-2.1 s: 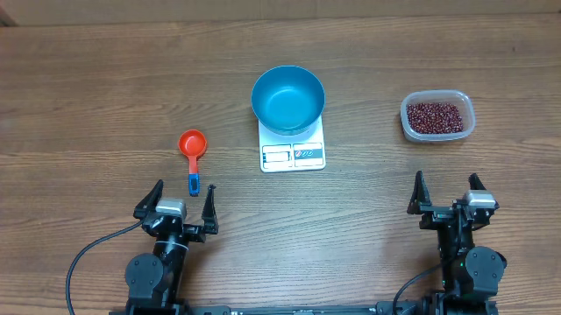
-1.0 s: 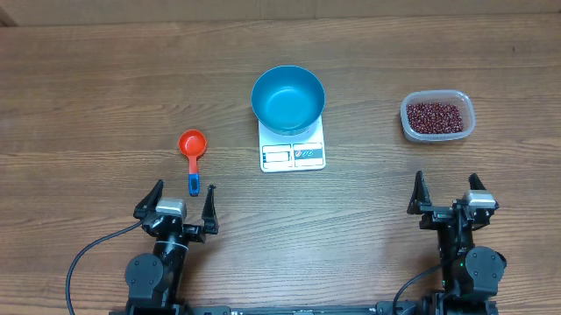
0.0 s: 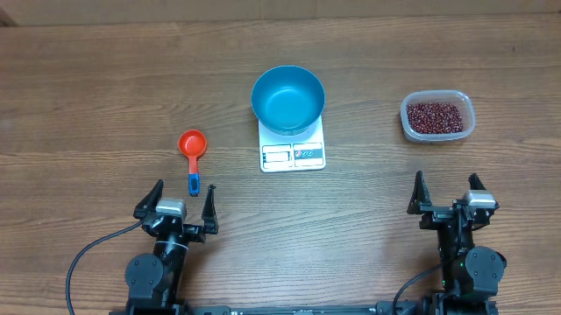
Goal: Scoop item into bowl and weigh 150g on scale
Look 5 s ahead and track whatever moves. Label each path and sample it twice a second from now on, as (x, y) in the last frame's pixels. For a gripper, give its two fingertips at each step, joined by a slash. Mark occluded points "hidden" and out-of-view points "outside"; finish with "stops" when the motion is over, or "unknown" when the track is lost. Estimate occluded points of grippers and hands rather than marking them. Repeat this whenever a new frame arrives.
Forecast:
robot's left gripper: (163, 182)/(210, 188) (163, 182)/(210, 188) (163, 182)/(210, 188) (163, 182)/(210, 188) (163, 183)/(210, 188) (161, 193)/(208, 197) (153, 188)/(203, 192) (160, 170)/(207, 173) (162, 155)/(209, 157) (155, 146)/(203, 148) (157, 146)/(203, 148)

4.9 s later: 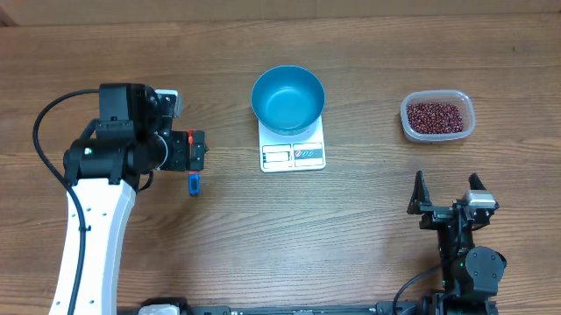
robot's left gripper: (156, 145)/(203, 147) (157, 134)/(204, 137) (159, 131)/(205, 134) (163, 131)/(208, 134) (163, 131)/(208, 134) (163, 130)/(208, 133) (163, 122)/(207, 125) (159, 122)/(204, 126) (151, 136)/(196, 141) (159, 137)/(201, 140) (152, 138)/(194, 139)

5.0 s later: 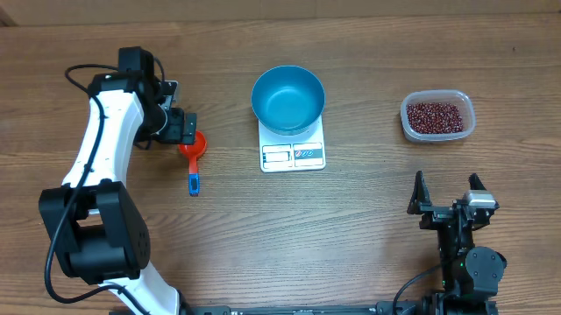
red scoop with blue handle tip: (193, 157) (193, 157) (193, 157) (193, 157) (194, 156) (198, 151) (201, 141) (205, 123) (208, 105) (211, 93) (224, 101)
robot's left gripper: (152, 138)/(194, 139) (159, 145)/(197, 147) (161, 142)/(198, 144) (163, 144)/(200, 146) (171, 143)/(191, 144) (181, 140)/(181, 140) (180, 128)/(180, 128) (174, 99)/(174, 99) (186, 105)/(186, 105) (188, 103)/(188, 103) (197, 109)/(197, 108)

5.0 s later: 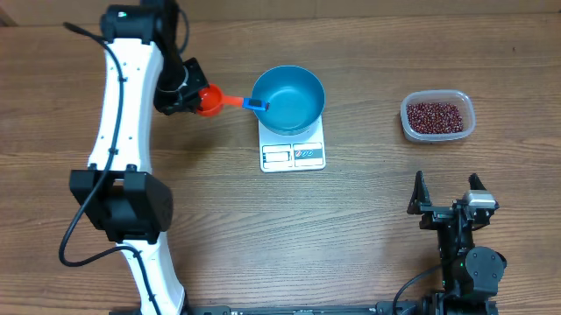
red scoop with blue handle tip: (224, 101) (232, 107) (231, 109) (232, 109) (239, 108) (266, 108) (293, 108) (332, 108) (353, 108) (363, 108) (374, 112)
robot's left gripper: (197, 109)/(197, 108) (204, 112)/(204, 112) (203, 114)/(203, 114) (203, 114)/(203, 114) (206, 112)/(206, 112) (218, 110)/(218, 110) (264, 109)/(264, 109) (310, 110)/(310, 110) (325, 118)/(325, 118) (337, 115)/(337, 115) (351, 121)/(351, 121)
robot's right gripper: (421, 174)/(470, 176) (421, 174)/(470, 176) (421, 174)/(470, 176) (424, 176)/(473, 178) (435, 169)/(483, 172) (392, 133)/(419, 144) (379, 119)/(391, 145) (379, 116)/(391, 141) (381, 106)/(393, 128) (378, 100)/(386, 117) (379, 103)/(385, 115)

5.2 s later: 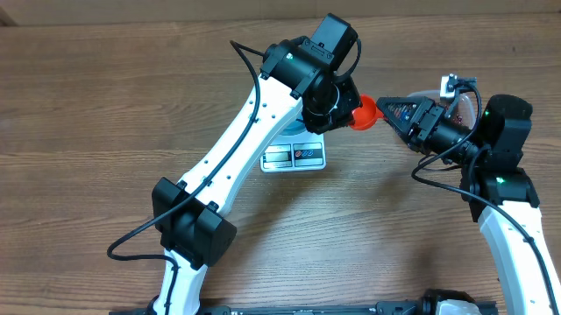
red scoop with blue handle tip: (379, 113) (376, 113) (373, 114) (374, 122) (402, 126) (429, 129) (440, 132) stops
robot's left gripper: (351, 122)/(351, 121) (347, 121)/(347, 121) (346, 121)/(347, 121) (320, 135)/(363, 114) (306, 128)/(351, 124) (288, 121)/(332, 131) (288, 118)/(332, 138) (281, 110)/(327, 135) (289, 132)/(328, 154) (275, 150)/(314, 166) (295, 157)/(297, 158)
robot's right gripper: (379, 104)/(386, 114) (383, 107)/(387, 113) (386, 110)/(386, 111) (385, 116)/(385, 116) (399, 136)/(399, 136) (446, 116)/(446, 116) (447, 127)/(447, 127) stops

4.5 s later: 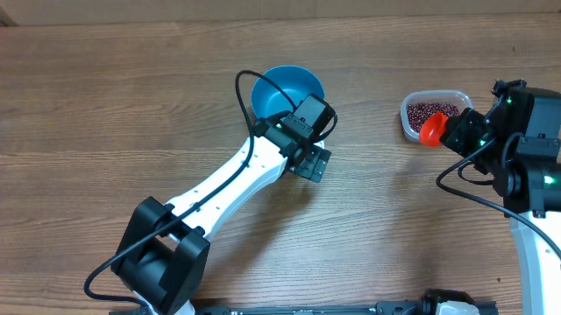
robot's left gripper: (275, 150)/(314, 166) (295, 157)/(297, 158) (300, 151)/(300, 151) (306, 154)/(306, 155) (307, 156)/(307, 156) (306, 154)/(306, 155) (304, 156)/(304, 156) (303, 155)/(303, 155) stops

